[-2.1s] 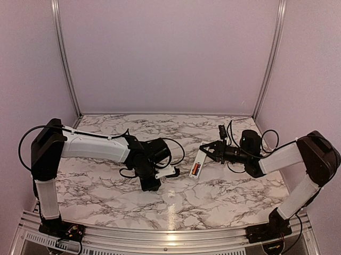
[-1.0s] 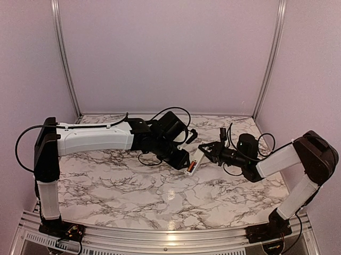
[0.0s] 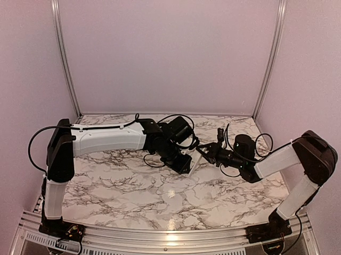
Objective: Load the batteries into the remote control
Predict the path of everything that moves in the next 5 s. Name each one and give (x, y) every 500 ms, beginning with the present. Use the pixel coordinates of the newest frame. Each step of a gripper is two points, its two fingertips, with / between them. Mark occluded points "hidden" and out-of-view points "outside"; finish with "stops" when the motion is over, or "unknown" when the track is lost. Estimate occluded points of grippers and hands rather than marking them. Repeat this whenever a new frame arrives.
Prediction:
robot's left gripper: (184, 169)/(188, 172) (183, 169)/(187, 172) (182, 169)/(188, 172) (183, 169)/(186, 171) (184, 167)/(186, 168) (182, 165)/(189, 168) (178, 155)/(190, 161) (179, 156)/(193, 164) (181, 156)/(193, 164) (181, 159)/(193, 167) (184, 162)/(191, 167)

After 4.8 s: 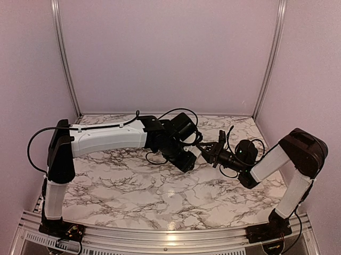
white remote control: (191, 160) (190, 161) (182, 172) (174, 188) (175, 190) (175, 192) stops
robot's left gripper: (182, 161)/(192, 168) (182, 162)/(189, 168) (172, 176)/(178, 182) (164, 189)/(167, 196) (166, 190)/(167, 198) (165, 191)/(167, 199) (165, 191)/(167, 200) (164, 181)/(169, 200) (149, 139)/(164, 152) (129, 142)/(147, 144) (130, 153)/(146, 154)
robot's right gripper: (197, 145)/(197, 147) (197, 144)/(197, 148) (209, 147)/(211, 156) (218, 147)/(224, 153) (223, 145)/(232, 147) (222, 147)/(230, 148) (221, 148)/(230, 148) (221, 149)/(229, 148) (208, 160)/(217, 154) (187, 174)/(194, 164) (180, 196)/(185, 184)

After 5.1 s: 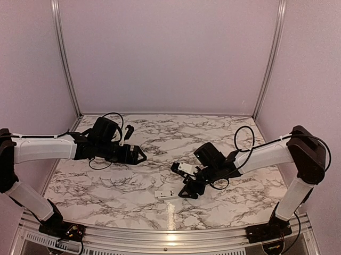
robot's left gripper: (130, 157)/(146, 158) (132, 157)/(147, 157) (132, 156)/(147, 157) (132, 160)/(146, 160) (133, 164)/(146, 164) (136, 168)/(146, 167) (136, 171)/(145, 170) (138, 175)/(147, 174) (140, 177)/(148, 176) (146, 178)/(152, 177) (151, 184)/(156, 183)
robot's right gripper: (179, 196)/(184, 184) (175, 197)/(178, 184) (175, 200)/(178, 189) (175, 199)/(177, 190) (174, 198)/(177, 191) (170, 201)/(176, 188) (162, 195)/(167, 182) (162, 195)/(165, 184) (162, 195)/(164, 186) (161, 198)/(164, 185) (168, 201)/(171, 189)

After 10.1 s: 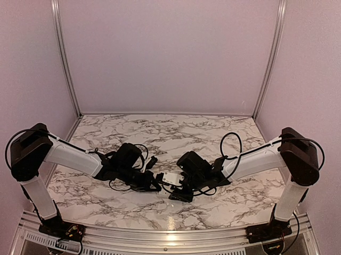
robot's left gripper: (160, 190)/(160, 190) (156, 189)/(156, 189) (156, 188)/(156, 188) (156, 189)/(157, 189) (158, 190)/(158, 189) (159, 190)/(159, 190) (158, 190)/(159, 190) (157, 189)/(159, 189) (158, 190)/(159, 190) (149, 186)/(158, 186) (137, 161)/(153, 165)
robot's right gripper: (170, 199)/(172, 190) (170, 198)/(172, 190) (170, 198)/(172, 191) (170, 198)/(171, 191) (170, 198)/(172, 191) (170, 198)/(172, 191) (170, 198)/(172, 191) (170, 198)/(171, 191) (170, 198)/(171, 191) (170, 200)/(172, 190) (174, 179)/(182, 157)

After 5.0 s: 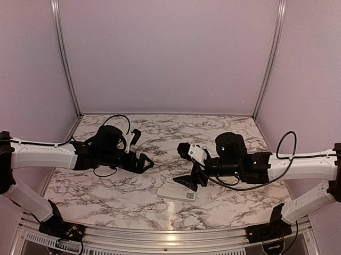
white battery cover: (167, 192) (167, 192) (167, 192) (167, 192) (168, 194) (172, 198) (172, 198) (171, 198) (169, 196) (166, 192) (166, 191)
robot's left gripper: (137, 161)/(153, 165) (147, 158)/(157, 167) (156, 169)/(162, 175) (158, 179)/(161, 183) (154, 192)/(156, 195) (153, 194)/(156, 197) (148, 195)/(155, 200) (153, 201)/(164, 214) (162, 194)/(174, 207) (155, 190)/(164, 199) (157, 190)/(165, 191)
robot's right gripper: (174, 179)/(182, 157) (191, 167)/(204, 149) (192, 183)/(202, 172) (187, 205)/(196, 193) (184, 195)/(195, 184) (187, 190)/(198, 179) (180, 181)/(188, 168) (174, 174)/(179, 166) (180, 179)/(184, 173) (183, 184)/(189, 174) (176, 193)/(181, 179)

